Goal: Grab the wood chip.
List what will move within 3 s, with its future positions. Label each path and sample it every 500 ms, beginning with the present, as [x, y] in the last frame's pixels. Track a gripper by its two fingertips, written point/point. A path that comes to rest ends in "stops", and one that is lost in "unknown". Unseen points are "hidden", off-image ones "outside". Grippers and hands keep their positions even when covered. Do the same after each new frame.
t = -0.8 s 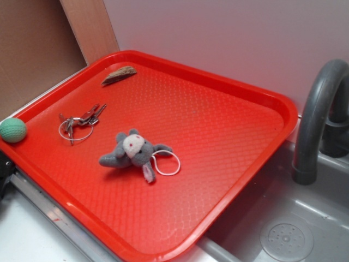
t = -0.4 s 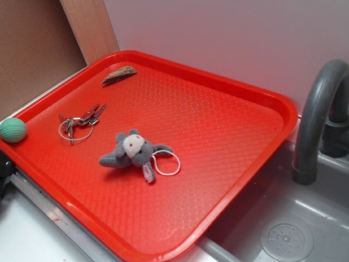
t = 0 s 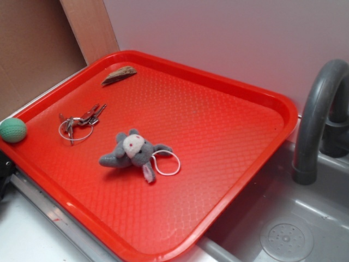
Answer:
brown wood chip: [120, 75] [120, 75] [120, 75] [120, 75] [120, 75] [120, 74] [109, 81]
black robot gripper: outside [68, 49]/[49, 23] [97, 67]/[81, 42] [116, 84]/[100, 58] [122, 89]/[106, 67] [123, 86]/[111, 72] [113, 93]/[103, 81]

